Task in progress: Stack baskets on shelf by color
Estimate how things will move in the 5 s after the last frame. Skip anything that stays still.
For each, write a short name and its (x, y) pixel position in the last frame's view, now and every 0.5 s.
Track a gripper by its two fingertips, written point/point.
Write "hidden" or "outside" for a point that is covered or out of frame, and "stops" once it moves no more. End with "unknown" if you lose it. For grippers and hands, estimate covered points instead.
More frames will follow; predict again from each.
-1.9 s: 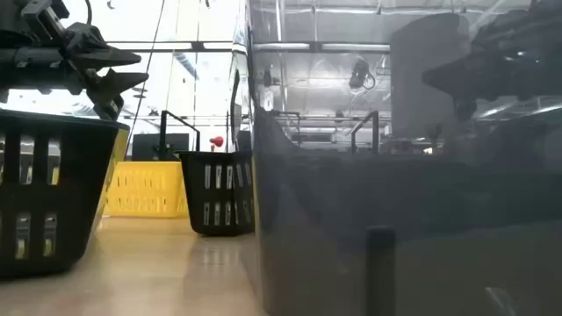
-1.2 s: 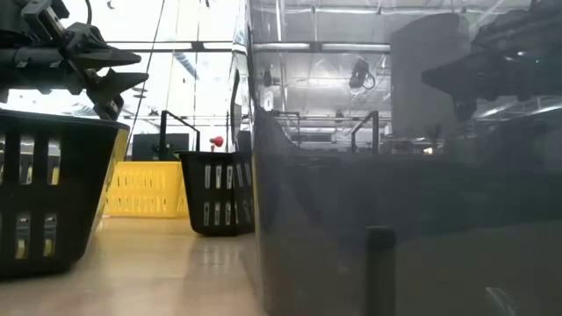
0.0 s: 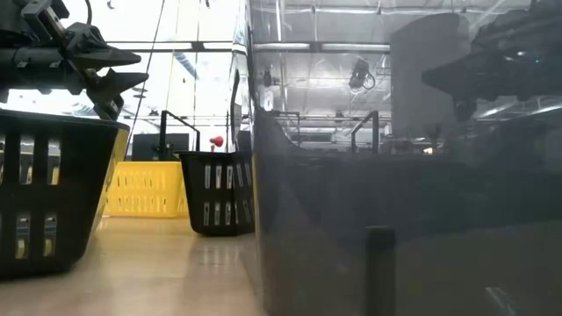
robot's left gripper: (148, 77)/(140, 60) (148, 75)/(141, 58) (152, 78)/(146, 62) (153, 72)/(147, 57) (143, 33)/(132, 19) (119, 69)/(102, 50) (51, 105)/(28, 82) outside outside outside outside

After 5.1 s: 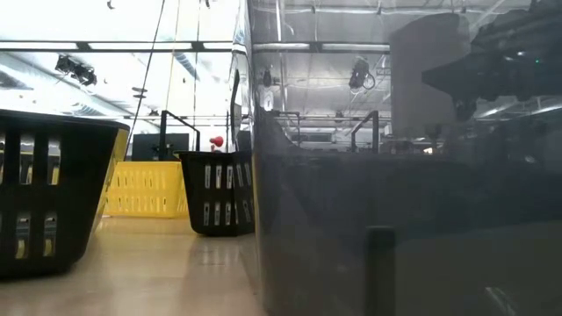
yellow slotted basket: (22, 209) (17, 161) (12, 112) (70, 88) (149, 107) (154, 138) (142, 183) stops
robot's left gripper: outside outside outside outside (128, 112)/(128, 112) (130, 155)/(130, 156) (139, 144)/(123, 145) (225, 125)/(213, 126) (253, 130)/(234, 136) (249, 158)/(228, 166) (245, 179)/(225, 185)

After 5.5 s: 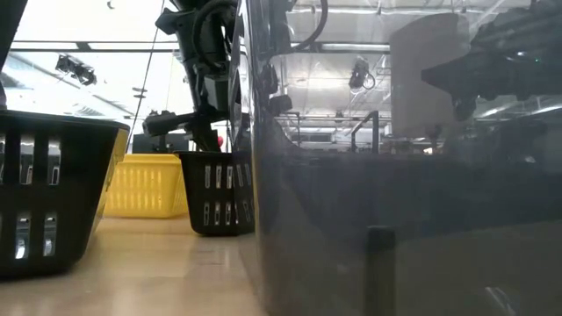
yellow slotted basket: hidden hidden (259, 143) (227, 95) (174, 100) (158, 117) (142, 135) (141, 136) (138, 133) (136, 150) (133, 177)
robot's left gripper: (245, 177)/(231, 181) (233, 181)/(231, 182) (249, 121)/(247, 121) (218, 56)/(217, 56) (152, 56)/(150, 55) (141, 96)/(139, 95) (136, 103)/(121, 96) (142, 128)/(127, 127) (129, 126)/(128, 127) (135, 132)/(132, 132) (137, 145)/(125, 146)

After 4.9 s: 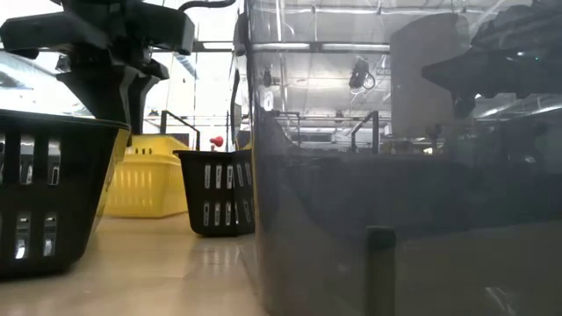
robot's left gripper: (138, 144)/(128, 146) (134, 161)/(118, 165) (136, 179)/(124, 183) (137, 179)/(124, 183) (139, 154)/(123, 156) (89, 100)/(59, 85) (25, 65)/outside outside outside outside outside

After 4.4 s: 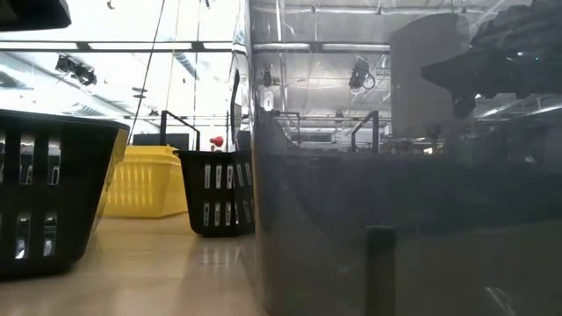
black slotted basket: (37, 191) (32, 191) (32, 190) (33, 134) (105, 53) (188, 44) (225, 74) (235, 110) (229, 145) (231, 186) (231, 186)
robot's left gripper: outside outside outside outside outside outside (216, 38)/(216, 37) (224, 110)/(224, 109) (210, 150)/(210, 150) (212, 153)/(205, 152) (239, 115)/(236, 109)

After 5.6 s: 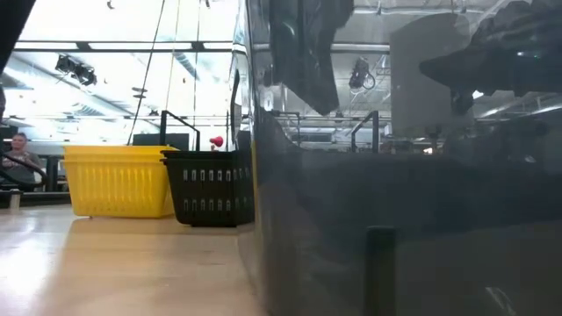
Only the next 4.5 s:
black slotted basket: (231, 186) (231, 186) (231, 186) (231, 186) (230, 186) (227, 186) (227, 186) (227, 186) (224, 186) (220, 187)
black slotted basket: (231, 192) (231, 192) (231, 192) (231, 192) (230, 192) (227, 192) (227, 192) (227, 192) (224, 193) (220, 194)
black slotted basket: (338, 186) (338, 186) (337, 185) (334, 183) (327, 151) (316, 74) (270, 85) (253, 100) (230, 125) (223, 154)
robot's left gripper: (328, 114)/(336, 108) (340, 167)/(349, 162) (346, 192)/(354, 189) (354, 184)/(354, 184) (332, 151)/(332, 151) (322, 93)/(322, 92) (292, 80)/(292, 80) (277, 87)/(277, 87) (258, 112)/(257, 111) (259, 125)/(255, 123)

